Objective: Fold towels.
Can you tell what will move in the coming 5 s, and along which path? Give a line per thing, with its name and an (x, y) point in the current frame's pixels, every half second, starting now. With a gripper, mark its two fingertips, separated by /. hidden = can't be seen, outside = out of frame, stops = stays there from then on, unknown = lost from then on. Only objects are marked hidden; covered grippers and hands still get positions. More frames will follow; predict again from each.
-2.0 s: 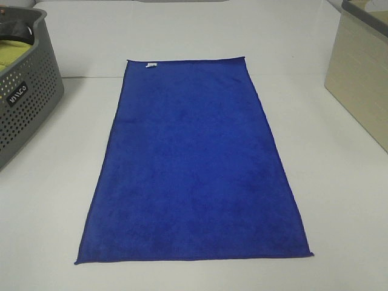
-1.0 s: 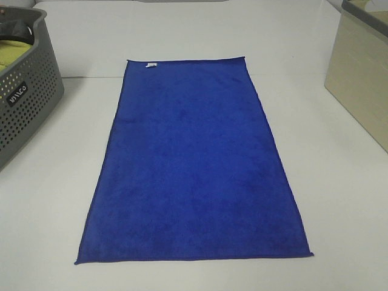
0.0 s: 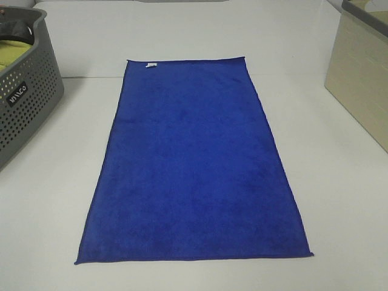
left gripper: outside outside outside outside outside outside outside (79, 224)/(52, 239) (97, 220)/(71, 235) (115, 216)/(90, 230) (119, 221)/(108, 229)
right gripper: outside outside outside outside outside outside outside (316, 190)/(351, 201) (299, 199)/(329, 210) (281, 208)/(307, 218) (278, 218)/(289, 223)

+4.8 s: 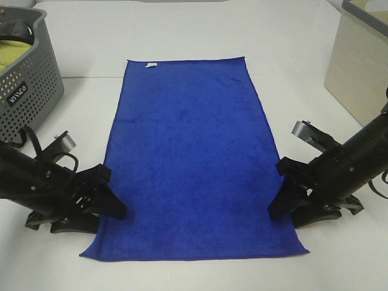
blue towel: (192, 166) (191, 166) (186, 179) (184, 191) (184, 165) (184, 140) (183, 122) (183, 112) (182, 119) stops
left gripper: (125, 214)/(102, 227) (107, 229)/(103, 233) (81, 252)/(77, 258) (71, 260)/(67, 265) (92, 189)/(89, 193) (114, 118)/(110, 122) (125, 77)/(121, 80) (128, 66)/(122, 70) (129, 71)/(114, 76) (132, 91)/(109, 98) (135, 111)/(105, 121)
right gripper: (271, 214)/(294, 223) (286, 224)/(290, 228) (301, 249)/(305, 255) (308, 258)/(312, 264) (288, 187)/(291, 193) (268, 117)/(271, 121) (255, 79)/(258, 83) (249, 73)/(254, 76) (247, 73)/(259, 76) (252, 82)/(270, 86) (256, 90)/(281, 95)

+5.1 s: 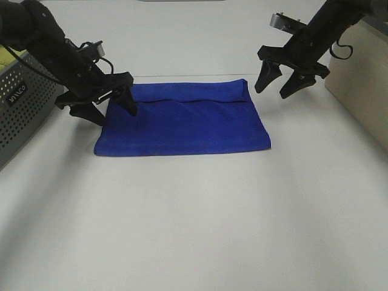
blue towel: (182, 119) (182, 119) (182, 119) (185, 120) (188, 134) (189, 158) (188, 137) stops
left gripper: (135, 113)/(104, 124) (122, 126)/(87, 137) (128, 136)/(95, 149) (115, 146)/(112, 149) (107, 160)/(103, 164) (94, 176)/(89, 181) (110, 126)/(106, 130) (123, 113)/(117, 118) (127, 122)/(114, 129) (129, 126)/(104, 134) (125, 128)/(109, 134)
right gripper: (257, 91)/(283, 96) (263, 126)/(288, 132) (249, 133)/(273, 142) (256, 139)/(259, 142) (271, 150)/(274, 153) (285, 181)/(290, 184) (272, 130)/(275, 133) (263, 122)/(267, 124) (261, 125)/(273, 129) (255, 122)/(282, 130) (253, 120)/(286, 130)

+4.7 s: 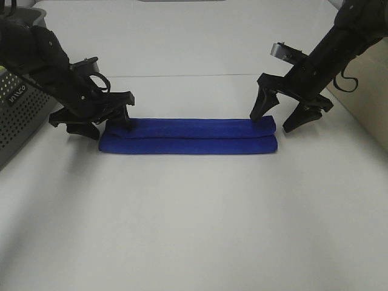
blue towel: (188, 136) (183, 136) (154, 129) (176, 127) (190, 130) (194, 130) (196, 130) (196, 131) (198, 132) (205, 133) (209, 134)
left gripper: (130, 127)/(99, 137) (119, 126)/(115, 130) (93, 95)/(89, 98) (160, 93)/(154, 96) (207, 103)/(194, 105) (222, 89)/(200, 100) (196, 53)/(174, 65) (152, 49)/(131, 60) (152, 50)/(131, 61) (151, 53)/(130, 63) (142, 58)/(119, 66)
right gripper: (252, 120)/(286, 130) (253, 120)/(286, 130) (253, 121)/(286, 130) (252, 121)/(286, 130) (252, 120)/(285, 130) (249, 112)/(282, 123) (231, 86)/(263, 104) (159, 70)/(186, 96) (168, 101)/(192, 125) (206, 114)/(229, 132) (223, 115)/(250, 126)

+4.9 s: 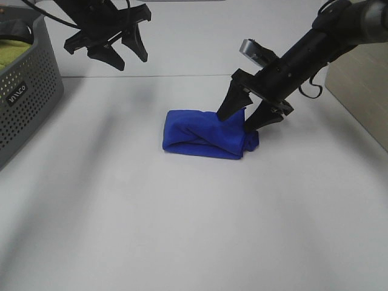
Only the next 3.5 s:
left gripper: (145, 60)/(122, 69) (124, 47)/(99, 53) outside outside outside outside outside outside
right gripper: (219, 118)/(246, 130) (246, 94)/(279, 103) (295, 55)/(336, 58) outside outside outside outside outside

